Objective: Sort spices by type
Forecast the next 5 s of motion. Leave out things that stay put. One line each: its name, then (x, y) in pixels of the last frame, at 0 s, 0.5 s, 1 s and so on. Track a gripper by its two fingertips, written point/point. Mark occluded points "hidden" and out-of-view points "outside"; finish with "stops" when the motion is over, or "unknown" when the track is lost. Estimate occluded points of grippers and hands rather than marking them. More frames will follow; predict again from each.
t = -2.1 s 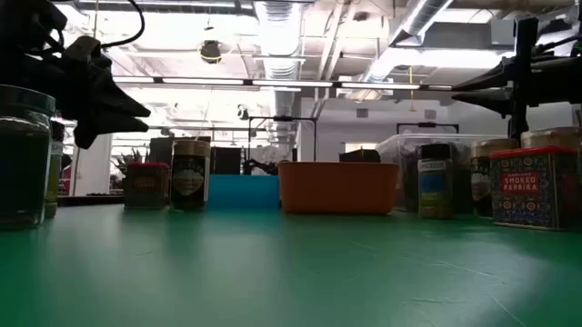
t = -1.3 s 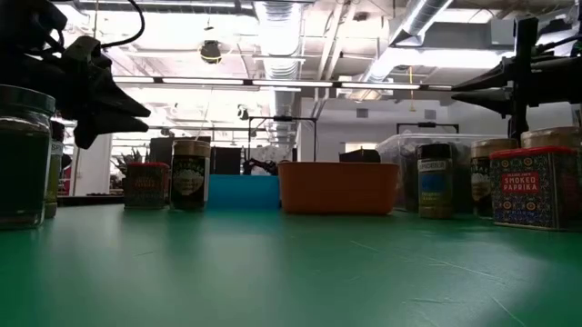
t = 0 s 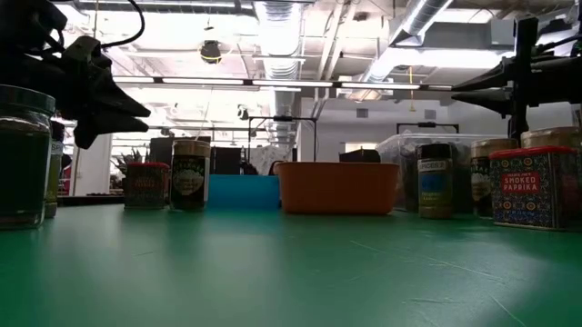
robot's left gripper: (148, 131)/(149, 120) (148, 127)/(151, 113) (145, 67)/(139, 48) (134, 13)/outside (130, 46)/(124, 18) (146, 10)/outside (156, 24)/outside (122, 43)/(120, 12) (52, 43)/(22, 8) (67, 100)/(15, 82) (63, 123)/(8, 108)
robot's right gripper: (452, 91)/(452, 99) (452, 91)/(452, 99) (452, 91)/(452, 100) (454, 82)/(454, 90) (446, 67)/(445, 76) (394, 26)/(394, 36) (367, 23)/(371, 32) outside/(365, 8) outside/(357, 2) outside/(361, 24) outside/(363, 28)

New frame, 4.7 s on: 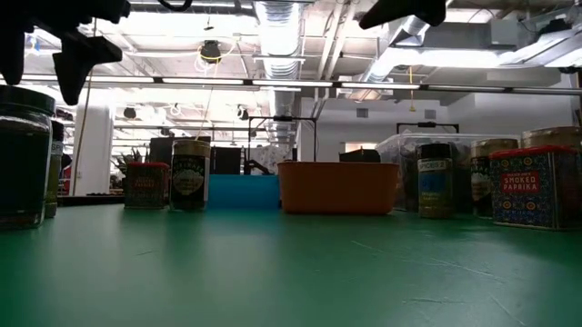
green herb jar with black cap: (44, 169) (44, 169) (41, 169) (53, 146) (157, 90) (217, 116) (224, 149) (220, 174) (219, 182) stops
robot's left gripper: (67, 104)/(12, 86) (68, 136)/(14, 125) (49, 160)/(1, 153) (56, 135)/(27, 126) (162, 86)/(156, 70) (223, 116)/(226, 109) (224, 143)/(231, 141) (218, 163)/(225, 164) (224, 149)/(234, 149) (238, 81)/(242, 71) (177, 43)/(171, 14)
robot's right gripper: outside/(362, 28) outside/(363, 29) outside/(362, 30) outside/(359, 23) outside/(353, 36) (327, 12)/(345, 40) (325, 12)/(344, 39) (324, 8)/(343, 37) (324, 8)/(343, 37) (347, 31)/(366, 55) (357, 32)/(374, 57)

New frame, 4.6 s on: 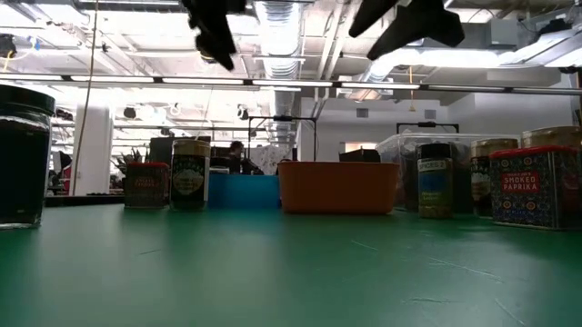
robot's left gripper: (231, 68)/(232, 54) (165, 38)/(156, 6) (155, 51)/(145, 41) (179, 106)/(175, 102) (185, 145)/(184, 143) (193, 146)/(193, 144) (182, 159)/(181, 158) (185, 160)/(188, 159) (190, 158)/(195, 158) (189, 159)/(193, 158) (186, 153)/(189, 152)
robot's right gripper: (353, 36)/(370, 59) (357, 26)/(373, 53) outside/(373, 34) outside/(369, 34) (343, 4)/(362, 36) (341, 3)/(359, 36) (335, 2)/(354, 35) (334, 3)/(353, 35) outside/(350, 32) stops

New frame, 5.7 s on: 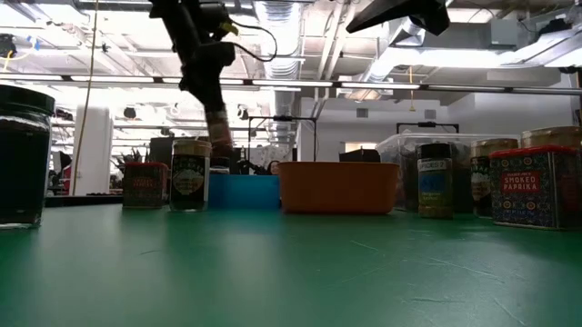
red spice jar with black cap: (218, 128) (242, 140) (240, 162) (238, 177) (238, 183) stops
blue-labelled spice jar with black cap: (436, 181) (436, 181) (436, 181) (436, 181) (436, 181) (436, 181) (436, 181) (436, 181) (435, 181) (430, 177) (412, 155)
robot's left gripper: (216, 110)/(222, 105) (237, 124)/(244, 121) (235, 145)/(242, 146) (232, 146)/(241, 147) (240, 109)/(246, 107) (255, 60)/(255, 43) (245, 40)/(243, 18) (241, 42)/(239, 20) (234, 46)/(231, 24) (228, 46)/(222, 22) (236, 75)/(230, 52)
robot's right gripper: outside/(350, 31) outside/(347, 28) outside/(344, 31) outside/(343, 32) (335, 15)/(355, 44) (407, 79)/(422, 86) (429, 113)/(447, 117) (428, 144)/(448, 145) (423, 153)/(438, 155) (422, 151)/(436, 154) (397, 109)/(413, 119)

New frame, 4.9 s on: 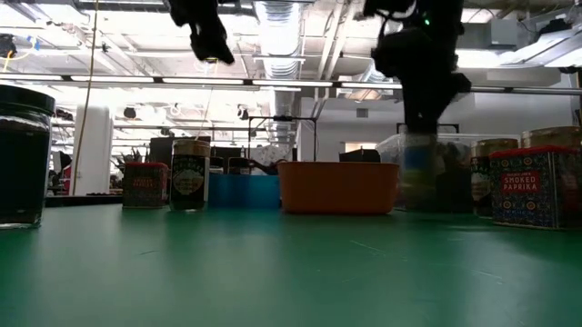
blue-labelled spice jar with black cap: (419, 161) (381, 131) (344, 101) (316, 80) (305, 72) (299, 69) (286, 77) (274, 82) (268, 53) (263, 26) (265, 13)
robot's left gripper: (231, 63)/(224, 39) (269, 91)/(268, 61) (306, 78)/(308, 46) (314, 70)/(318, 43) (311, 78)/(316, 60) (313, 83)/(317, 74) (294, 86)/(300, 76) (285, 97)/(291, 88) (284, 58)/(282, 40) (281, 36)/(276, 15) (287, 19)/outside
robot's right gripper: (407, 123)/(422, 130) (378, 80)/(396, 96) (340, 56)/(362, 78) (317, 37)/(339, 62) (314, 33)/(335, 59) (311, 29)/(334, 59) (336, 24)/(361, 53) (337, 33)/(364, 59) (313, 1)/(333, 29) outside/(308, 13) outside/(289, 19)

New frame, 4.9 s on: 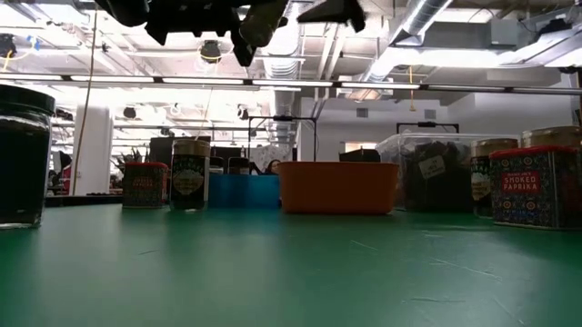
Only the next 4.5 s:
blue-labelled spice jar with black cap: (266, 12) (265, 16) (274, 16) (278, 18) (278, 30) (278, 34) (278, 42) (266, 95) (260, 109) (264, 126)
robot's left gripper: (286, 18)/outside (286, 23)/(281, 1) (283, 35)/(275, 6) (272, 51)/(263, 17) (281, 55)/(273, 24) (285, 52)/(278, 30) (283, 51)/(278, 34) (265, 102)/(267, 95) (258, 116)/(268, 113) (259, 125)/(273, 123)
robot's right gripper: outside/(296, 19) outside/(281, 15) outside/(280, 15) outside/(288, 14) outside/(284, 24) outside/(284, 25) outside/(298, 28) (313, 9)/(333, 39) (316, 1)/(339, 30) outside/(338, 10)

